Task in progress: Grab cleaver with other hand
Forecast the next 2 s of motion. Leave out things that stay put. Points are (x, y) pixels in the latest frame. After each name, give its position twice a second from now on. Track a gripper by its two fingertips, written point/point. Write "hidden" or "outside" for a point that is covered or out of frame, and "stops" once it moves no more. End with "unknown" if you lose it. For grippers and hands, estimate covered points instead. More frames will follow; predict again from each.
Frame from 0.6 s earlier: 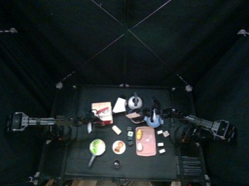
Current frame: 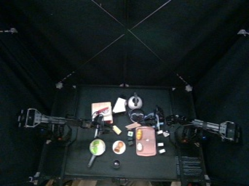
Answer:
wooden toy cleaver: (134, 126) (134, 132) (136, 132) stops
left gripper: (113, 127)/(109, 134) (131, 130)/(128, 136) (132, 130)/(128, 136) (135, 131)/(131, 136) (135, 132)/(133, 135)
right gripper: (138, 123)/(139, 125) (137, 128)/(138, 129) (139, 128)/(139, 130) (139, 128)/(140, 130) (140, 127)/(145, 129)

